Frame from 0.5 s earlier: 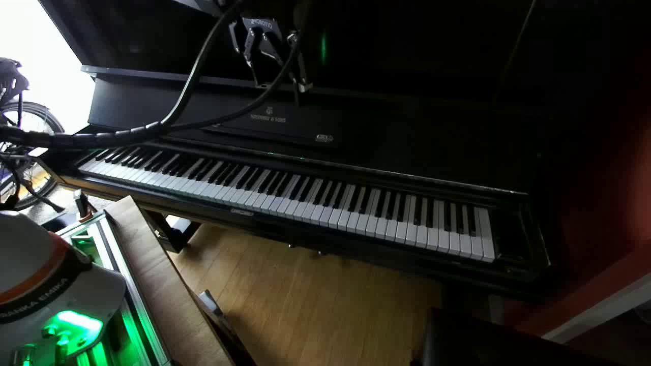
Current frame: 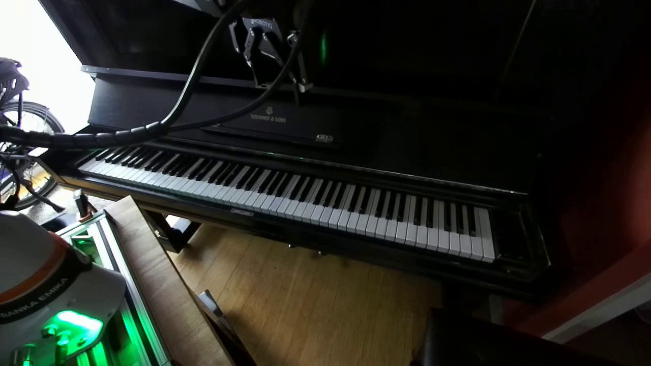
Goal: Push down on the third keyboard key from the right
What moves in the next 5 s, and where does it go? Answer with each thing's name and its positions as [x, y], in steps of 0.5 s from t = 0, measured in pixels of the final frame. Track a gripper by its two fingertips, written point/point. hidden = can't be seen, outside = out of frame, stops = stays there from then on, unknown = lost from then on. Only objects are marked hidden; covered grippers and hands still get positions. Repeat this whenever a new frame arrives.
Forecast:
black robot gripper: [257, 87]/[298, 105] [283, 114]/[331, 130] [309, 141]/[365, 155] [336, 167]/[398, 180] [373, 188]/[432, 200] [404, 206]/[458, 218] [411, 213]/[455, 225] [418, 221]/[452, 232] [435, 232]/[453, 239] [454, 243]/[459, 244] [459, 244]/[464, 246]

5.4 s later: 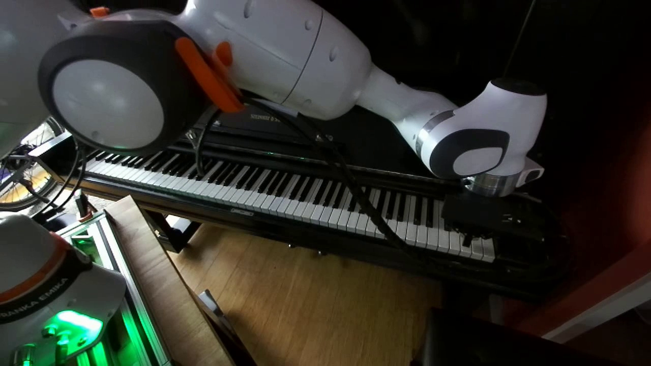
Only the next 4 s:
black robot gripper: [464, 246]/[469, 247] [463, 248]/[468, 249] [463, 250]/[468, 251] [463, 250]/[468, 251] [465, 247]/[470, 248] [469, 234]/[481, 237] [464, 216]/[500, 223] [449, 208]/[504, 219] [439, 203]/[496, 215]

